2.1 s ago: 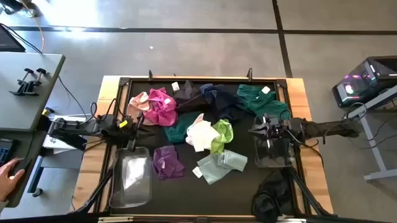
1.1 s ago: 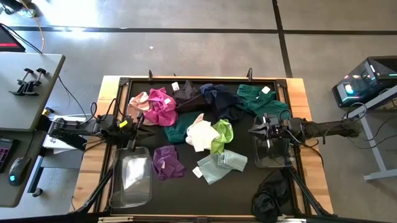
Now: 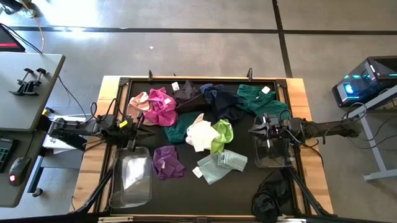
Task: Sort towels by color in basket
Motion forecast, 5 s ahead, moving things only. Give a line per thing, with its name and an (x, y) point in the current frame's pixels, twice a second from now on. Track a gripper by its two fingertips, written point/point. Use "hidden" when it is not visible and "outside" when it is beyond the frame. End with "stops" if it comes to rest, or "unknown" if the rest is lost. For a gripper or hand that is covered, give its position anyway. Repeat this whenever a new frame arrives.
left gripper: (155, 133)/(155, 132) (154, 132)/(154, 131) (151, 124)/(151, 123) (158, 123)/(158, 122) (158, 122)/(158, 121) (160, 125)/(160, 123) stops
right gripper: (248, 130)/(248, 131) (248, 130)/(248, 131) (248, 130)/(248, 131) (248, 130)/(248, 131) (250, 124)/(250, 126) (249, 114)/(250, 120) (244, 105)/(247, 116) (238, 95)/(244, 113) (237, 91)/(245, 111) (242, 98)/(245, 104) (241, 99)/(242, 102)

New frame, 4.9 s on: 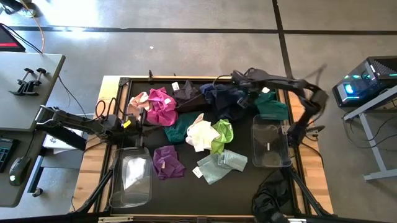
dark green towel: (265, 102) (233, 92) (198, 115) (192, 122) (193, 125) (195, 127) (176, 142) (152, 161) (132, 170) (128, 176) (128, 174)
left gripper: (161, 127)/(161, 126) (157, 126)/(157, 125) (156, 136)/(156, 122) (166, 137)/(166, 123) (179, 135)/(178, 124) (192, 132)/(191, 125) (175, 145)/(175, 141) (150, 162)/(152, 159) (130, 174)/(133, 172) (127, 180)/(130, 178) (123, 176)/(142, 163)
right gripper: (242, 98)/(244, 101) (233, 105)/(234, 108) (208, 111)/(208, 114) (200, 116)/(200, 119) (197, 121)/(197, 124) (194, 125)/(194, 129) (195, 131)/(198, 136) (197, 136)/(203, 145) (198, 140)/(206, 149) (198, 143)/(210, 151) (197, 141)/(205, 151)

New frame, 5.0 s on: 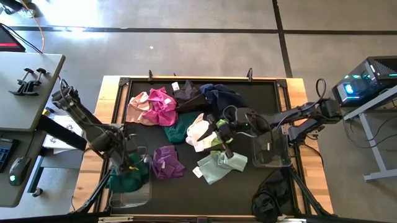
left gripper: (123, 176)/(142, 163) (122, 173)/(143, 160) (115, 180)/(140, 170) (128, 181)/(137, 178) (129, 179)/(136, 178) (127, 182)/(133, 183) (125, 183)/(131, 183) (130, 179)/(143, 176) (138, 175)/(160, 167) (144, 171)/(173, 160) (144, 170)/(173, 162)
right gripper: (197, 141)/(205, 151) (196, 147)/(203, 157) (196, 147)/(203, 157) (197, 148)/(204, 158) (197, 149)/(204, 158) (195, 151)/(199, 161) (194, 152)/(198, 162) (206, 155)/(210, 166) (221, 158)/(226, 171) (239, 167)/(246, 182) (256, 188)/(268, 203)

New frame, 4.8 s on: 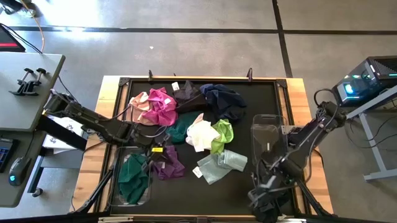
black towel: (271, 196) (270, 195) (269, 195) (261, 193) (235, 186) (217, 170) (199, 154) (199, 144) (200, 142) stops
left gripper: (144, 170)/(173, 162) (144, 170)/(173, 162) (143, 169)/(173, 162) (144, 170)/(174, 162) (151, 170)/(177, 159) (161, 163)/(179, 146) (172, 156)/(182, 134) (184, 147)/(191, 125) (196, 153)/(205, 135) (199, 145)/(202, 141) (202, 144)/(204, 141)
right gripper: (254, 185)/(269, 203) (258, 192)/(267, 202) (261, 198)/(264, 201) (252, 194)/(254, 197) (226, 182)/(227, 186) (213, 165)/(213, 169) (199, 149)/(199, 152) (204, 142)/(203, 145) (202, 138)/(201, 141) (203, 136)/(200, 141) (214, 130)/(204, 143)

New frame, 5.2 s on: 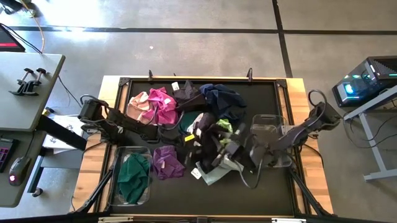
black towel: (204, 142) (205, 137) (194, 120) (154, 171) (135, 187) (136, 170) (135, 173) (132, 174) (134, 174) (137, 174) (150, 174)
left gripper: (204, 143)/(206, 140) (194, 131)/(195, 128) (182, 114)/(181, 111) (146, 158)/(148, 155) (128, 172)/(129, 169) (127, 161)/(127, 158) (130, 165)/(133, 163) (119, 174)/(141, 174) (121, 174)/(140, 178) (134, 176)/(143, 174) (143, 171)/(149, 169)
right gripper: (220, 128)/(207, 143) (230, 147)/(221, 151) (214, 144)/(209, 155) (214, 142)/(209, 154) (214, 142)/(209, 154) (214, 142)/(209, 154) (213, 135)/(207, 146) (210, 136)/(205, 147) stops

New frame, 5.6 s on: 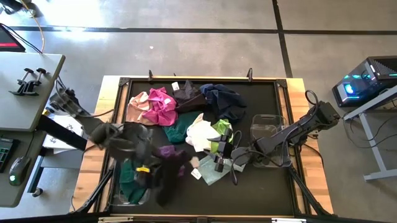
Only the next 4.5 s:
black towel: (166, 173) (159, 167) (138, 183) (131, 177) stops
left gripper: (153, 165)/(156, 164) (137, 152)/(138, 149) (128, 163)/(129, 160) (125, 172)/(127, 169) (127, 172)/(128, 169) (129, 175)/(131, 164) (128, 174)/(130, 163) (127, 182)/(134, 174) (126, 185)/(134, 181) (123, 185)/(131, 186)

